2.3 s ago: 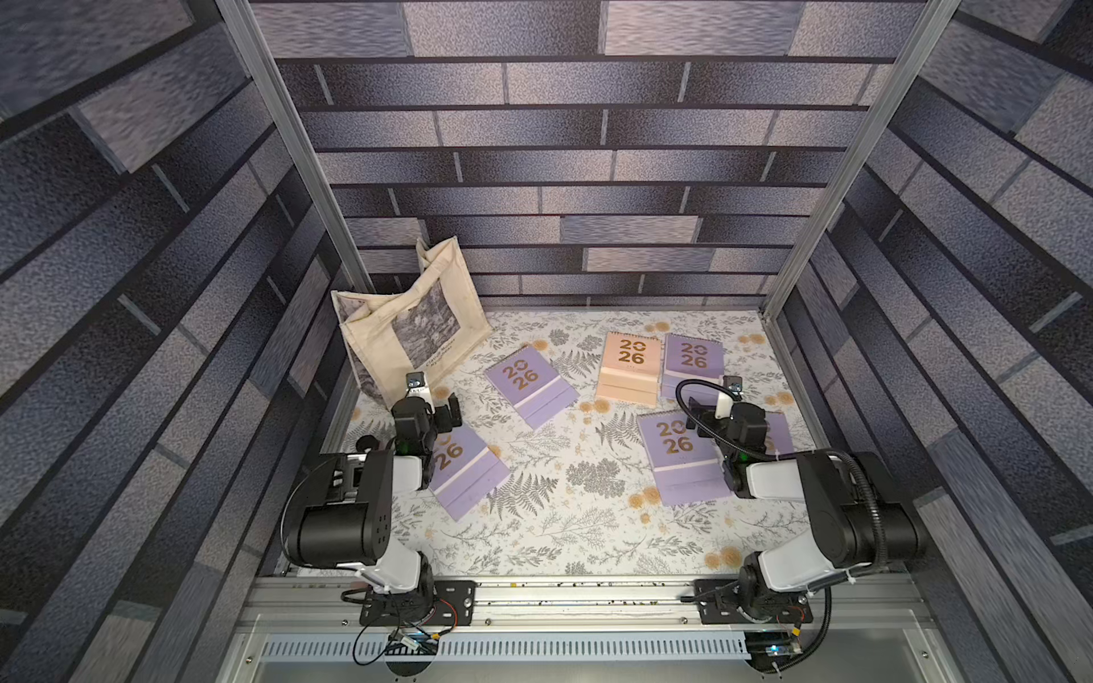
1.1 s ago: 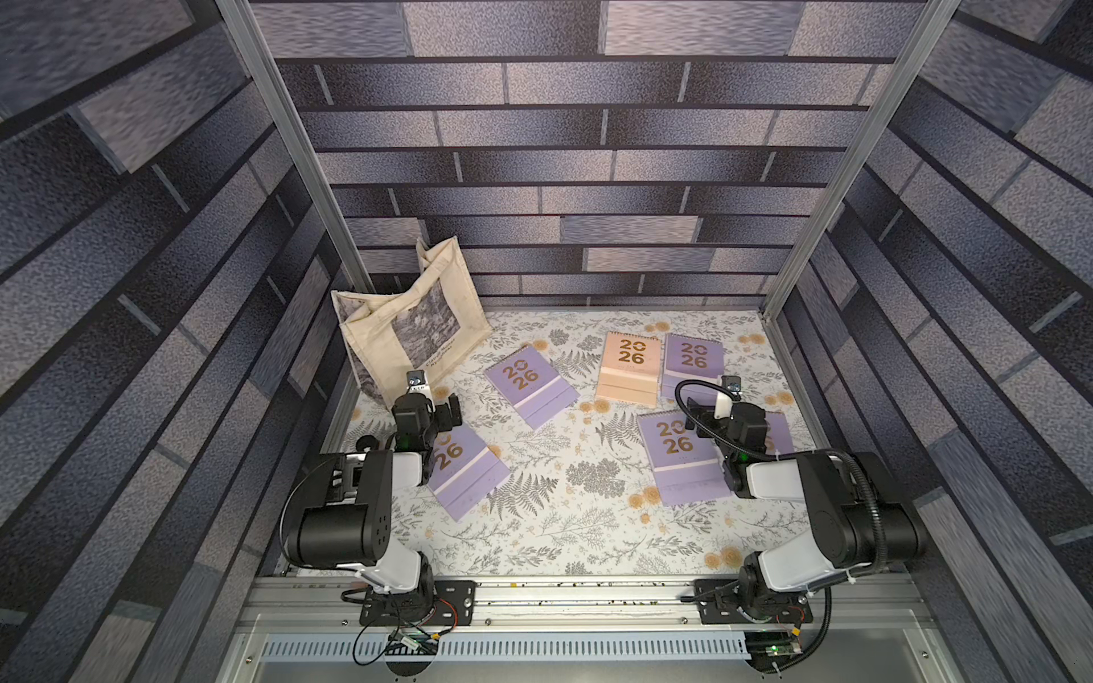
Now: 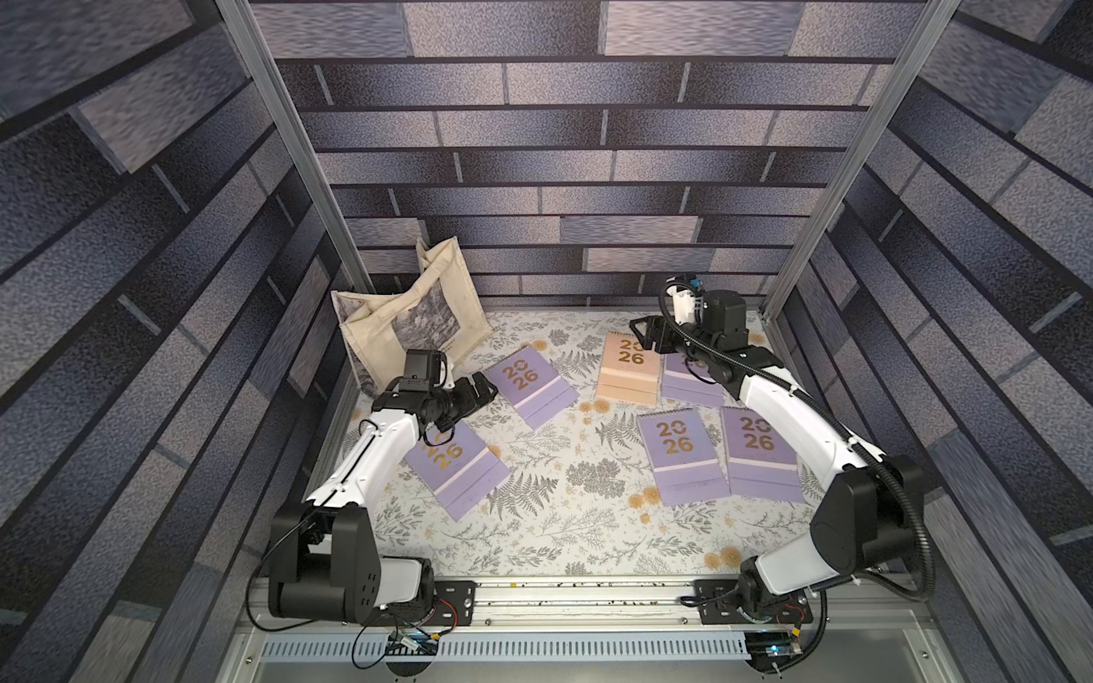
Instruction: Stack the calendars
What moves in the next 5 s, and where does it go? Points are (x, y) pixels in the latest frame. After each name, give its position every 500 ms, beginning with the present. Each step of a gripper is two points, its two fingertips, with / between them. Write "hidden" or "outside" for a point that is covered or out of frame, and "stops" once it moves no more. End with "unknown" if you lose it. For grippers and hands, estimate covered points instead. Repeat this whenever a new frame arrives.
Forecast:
purple 2026 calendar: (459, 464) (459, 464) (459, 464) (459, 464) (459, 464) (461, 463) (465, 460) (471, 458) (470, 451) (470, 447) (474, 429)
robot's left gripper: (463, 412)/(495, 390) (424, 478)/(444, 436) (412, 500)/(422, 454) (411, 488)/(428, 446) (413, 492)/(434, 452) (414, 471)/(434, 436) (424, 456)/(447, 424) (434, 456)/(455, 427) (441, 441)/(457, 419) (449, 437)/(451, 434) (451, 421)/(453, 418)
robot's right gripper: (631, 323)/(656, 322) (559, 353)/(581, 348) (526, 373)/(544, 367) (496, 406)/(511, 402) (479, 418)/(494, 416) (471, 428)/(487, 427) (469, 430)/(485, 429) (471, 427)/(487, 427) (469, 430)/(485, 430) (470, 430)/(485, 430) (501, 405)/(516, 405)

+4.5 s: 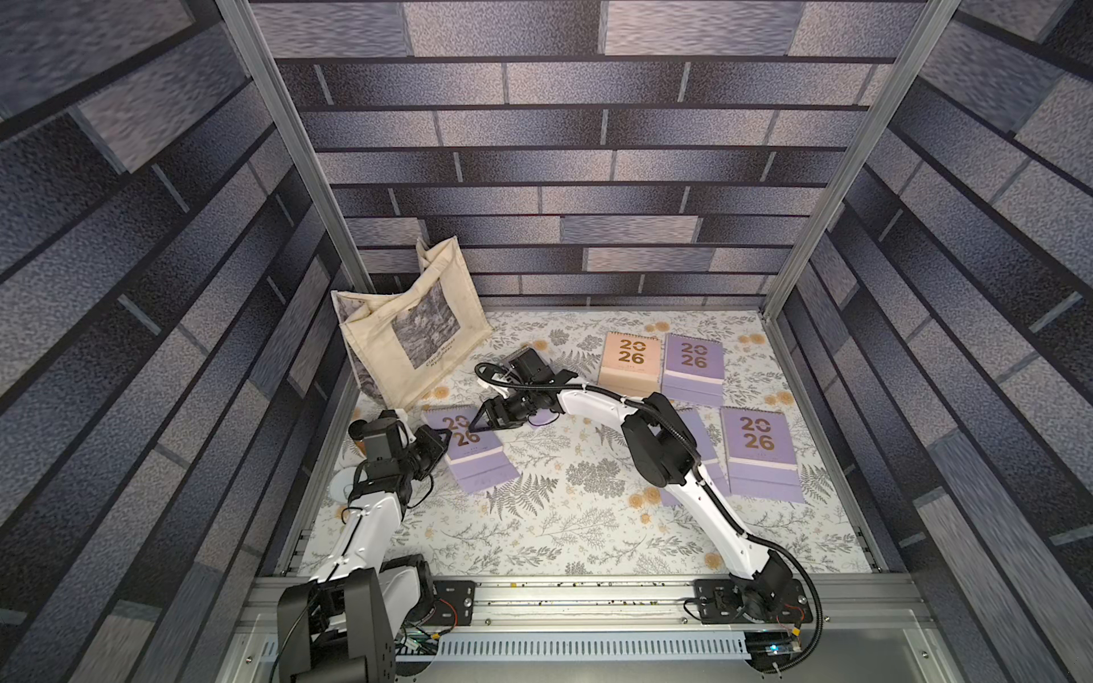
purple 2026 calendar: (470, 447) (474, 429) (514, 405) (548, 401) (557, 397) (565, 393) (572, 389) (573, 393) (577, 419) (584, 465) (587, 499)
robot's left gripper: (449, 437)/(451, 434) (451, 421)/(453, 418) (495, 385)/(497, 383) (533, 377)/(535, 377) (551, 368)/(553, 368) (557, 369)/(558, 368) (556, 366)/(557, 365) (554, 370)/(560, 367) (520, 366)/(529, 361) (509, 375)/(521, 369) (526, 408)/(539, 401)
robot's right gripper: (470, 430)/(485, 430) (501, 405)/(516, 405) (567, 375)/(578, 373) (604, 385)/(606, 383) (602, 372)/(599, 370) (593, 369)/(590, 369) (591, 365)/(590, 366) (590, 367)/(589, 367) (592, 393)/(591, 394) (596, 438)/(596, 440) (596, 469)/(597, 471)

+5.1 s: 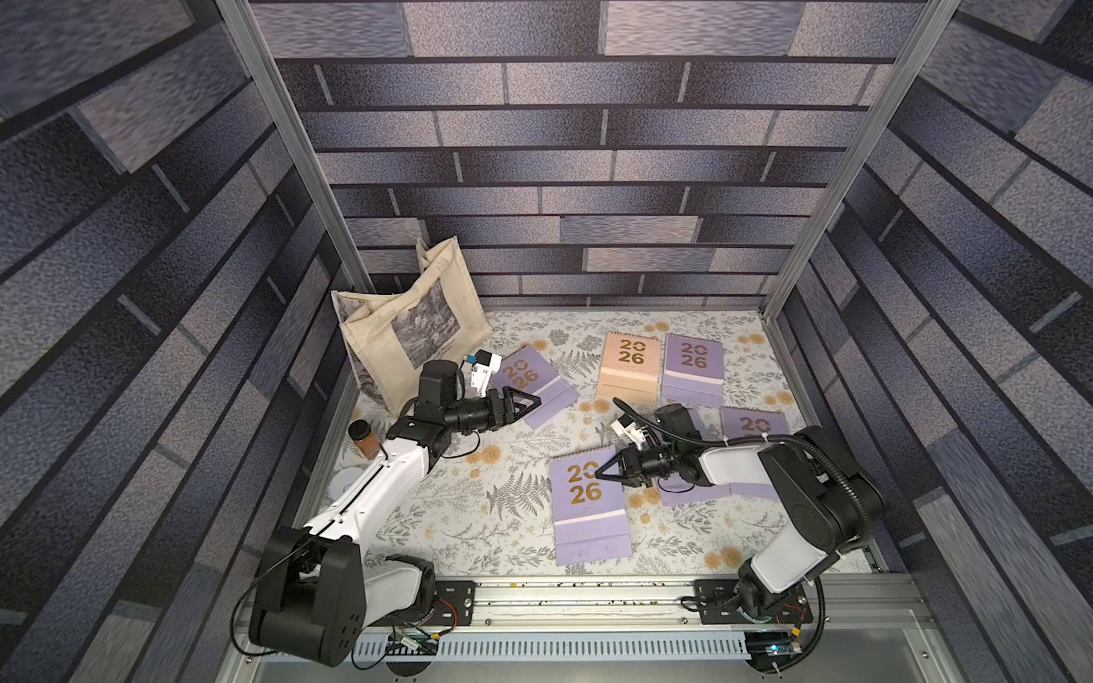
robot's left gripper: (526, 408)/(539, 402) (526, 409)/(539, 402) (521, 411)/(534, 404) (520, 409)/(533, 403) (519, 407)/(532, 401) (510, 403)/(525, 394) (485, 395)/(507, 371) (483, 407)/(505, 380) (488, 404)/(508, 376) (495, 395)/(512, 368) (498, 394)/(515, 366)
robot's right gripper: (597, 474)/(599, 475) (598, 480)/(600, 481) (600, 483)/(608, 487) (606, 480)/(616, 485) (612, 482)/(626, 487) (608, 445)/(626, 449) (565, 356)/(589, 357) (543, 333)/(570, 332) (540, 346)/(566, 348) (537, 346)/(561, 349) (531, 355)/(553, 360)

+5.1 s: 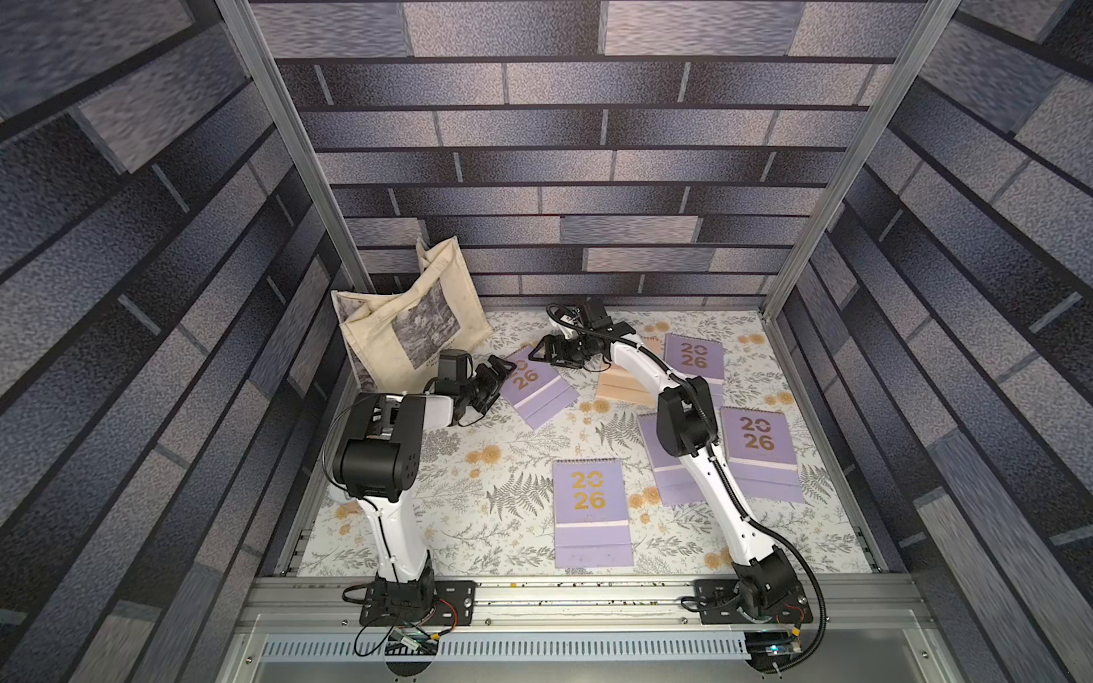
purple 2026 calendar: (531, 386) (534, 384) (541, 380) (539, 387) (537, 389) (542, 381) (564, 380) (589, 401) (593, 406) (586, 418) (580, 416)
robot's left gripper: (498, 393)/(515, 366) (500, 391)/(515, 364) (509, 383)/(522, 358) (509, 382)/(522, 357) (508, 389)/(521, 364) (508, 379)/(519, 356) (528, 359)/(541, 348) (555, 372)/(565, 376) (561, 392)/(569, 397) (566, 390)/(567, 391) (561, 387)/(562, 388)
robot's right gripper: (529, 358)/(550, 363) (529, 360)/(548, 365) (529, 361)/(548, 367) (534, 374)/(544, 379) (539, 379)/(540, 380) (546, 374)/(547, 375) (576, 360)/(576, 361) (599, 389)/(599, 389) (601, 398)/(601, 397) (594, 409)/(594, 409) (605, 410)/(605, 404)

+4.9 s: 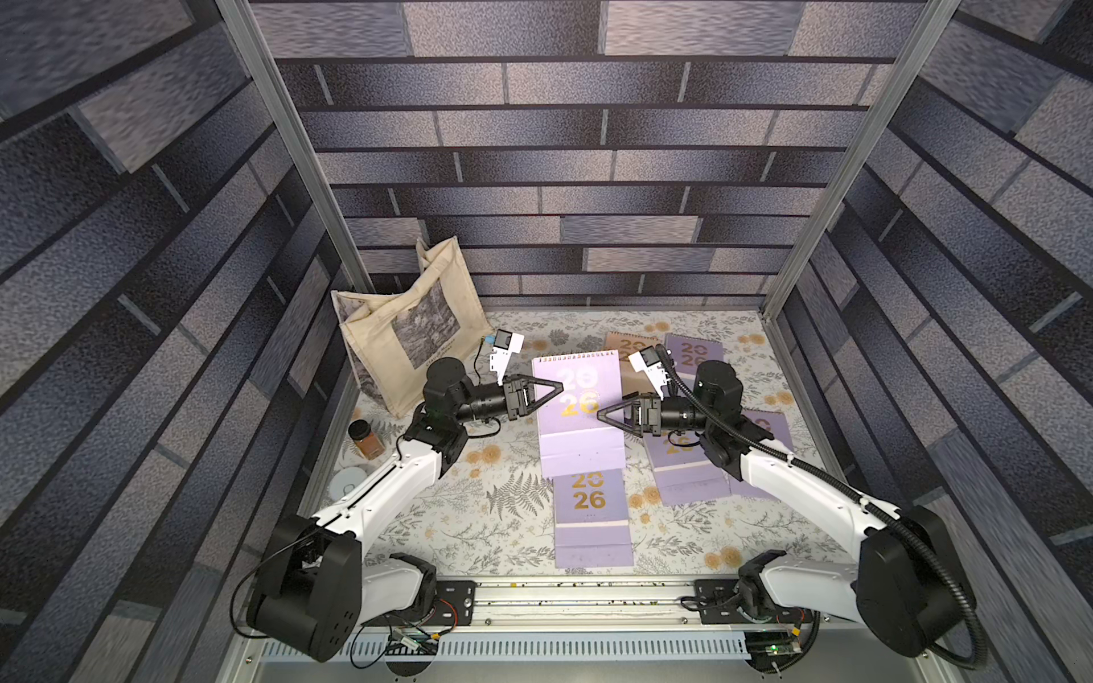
purple 2026 calendar: (579, 413) (586, 425) (586, 428) (589, 452) (589, 469) (591, 488) (592, 506) stops
robot's left gripper: (562, 387)/(563, 387) (568, 396)/(569, 397) (568, 395)/(571, 397) (522, 375)/(535, 374) stops
robot's right gripper: (599, 413)/(600, 408) (606, 401)/(604, 397) (606, 400)/(605, 399) (606, 425)/(606, 425) (605, 443)/(606, 444) (604, 458)/(605, 459) (604, 478)/(605, 480) stops

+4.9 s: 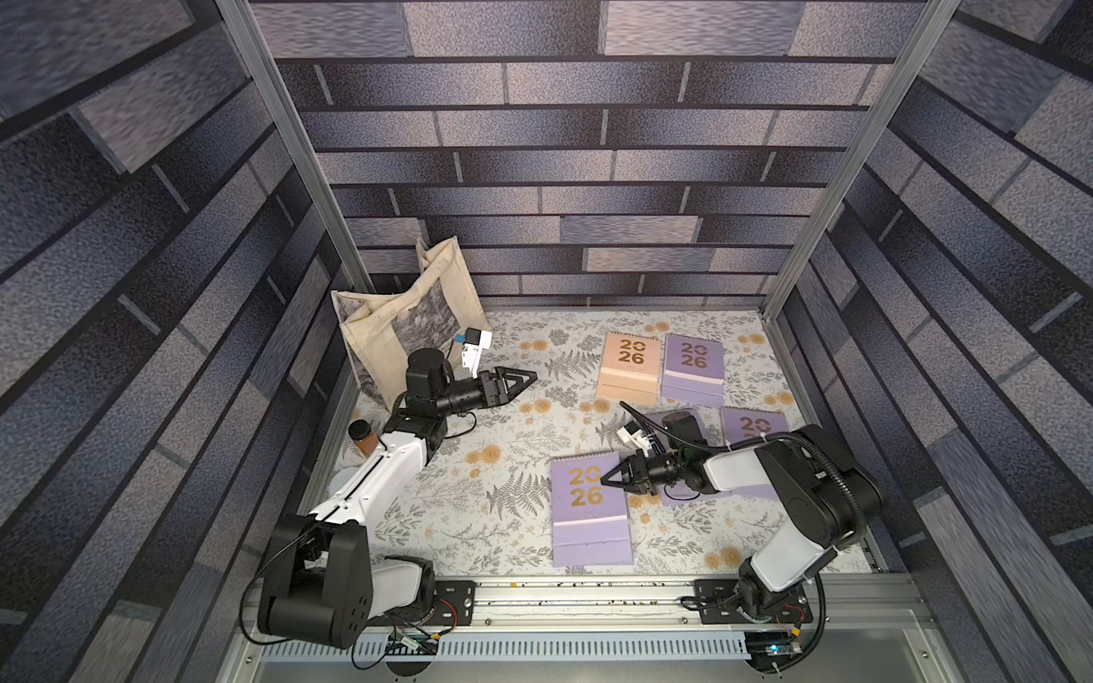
robot's left gripper: (522, 380)/(535, 376) (522, 380)/(535, 376) (521, 379)/(534, 375) (519, 380)/(532, 376) (519, 380)/(532, 375) (519, 380)/(532, 375) (520, 380)/(533, 375) (526, 361)/(542, 351) (562, 324)/(583, 312) (576, 354)/(599, 342) (584, 361)/(607, 350)
robot's right gripper: (603, 480)/(605, 482) (608, 480)/(614, 485) (614, 477)/(622, 483) (621, 483)/(637, 490) (618, 484)/(634, 491) (609, 485)/(625, 493) (604, 482)/(621, 491) (621, 430)/(640, 439) (631, 350)/(655, 361) (637, 346)/(661, 358) (640, 348)/(664, 359)

